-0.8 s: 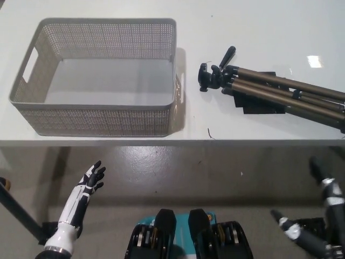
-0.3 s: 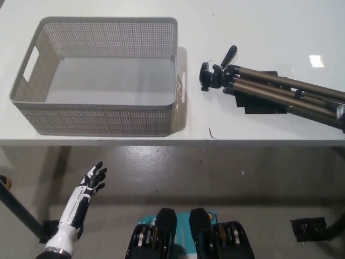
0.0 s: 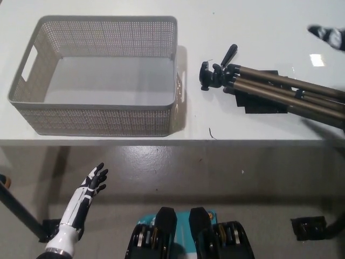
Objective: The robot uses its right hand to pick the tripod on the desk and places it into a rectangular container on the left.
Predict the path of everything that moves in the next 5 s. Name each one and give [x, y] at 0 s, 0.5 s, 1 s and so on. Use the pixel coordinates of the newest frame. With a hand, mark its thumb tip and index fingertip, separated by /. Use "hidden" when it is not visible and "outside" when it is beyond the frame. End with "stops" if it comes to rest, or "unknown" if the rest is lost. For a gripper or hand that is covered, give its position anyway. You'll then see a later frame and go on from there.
bronze and black tripod: [286, 94] [286, 94] [286, 94] [286, 94] [287, 93] [289, 90] [288, 69] [260, 18] [218, 0] [156, 12] [151, 40]
left robot hand: [106, 186]/[103, 163] [107, 191]/[105, 168] [108, 192]/[106, 169] [108, 191]/[106, 169] [108, 189]/[107, 167] [109, 187]/[107, 165] [109, 188]/[107, 166] [109, 189]/[108, 167] [110, 193]/[110, 171] [113, 195]/[114, 174] [114, 195]/[116, 173]
right robot hand: [309, 28]/[344, 0] [277, 48]/[296, 0] [265, 88]/[274, 44] [265, 107]/[265, 65] [270, 108]/[267, 69] [273, 105]/[271, 68] [262, 84]/[270, 49] [221, 30]/[231, 0] [161, 0]/[170, 0] [106, 17]/[102, 5] [114, 56]/[99, 17]

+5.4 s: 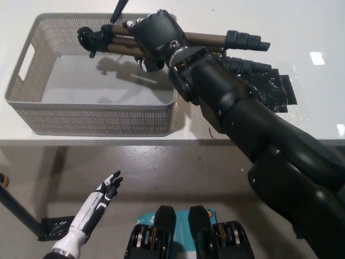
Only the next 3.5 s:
bronze and black tripod: [172, 46] [169, 46] [154, 72] [135, 80] stops
left robot hand: [116, 193]/[120, 172] [126, 191]/[130, 170] [137, 190]/[141, 171] [143, 190]/[147, 175] [143, 192]/[146, 177] [140, 194]/[142, 180] [128, 199]/[131, 182] [118, 203]/[121, 182]
right robot hand: [136, 59]/[125, 24] [119, 42]/[101, 0] [89, 33]/[65, 0] [140, 17]/[136, 0] [206, 45]/[229, 14] [244, 163]/[274, 92] [245, 235]/[277, 183] [250, 230]/[279, 193]

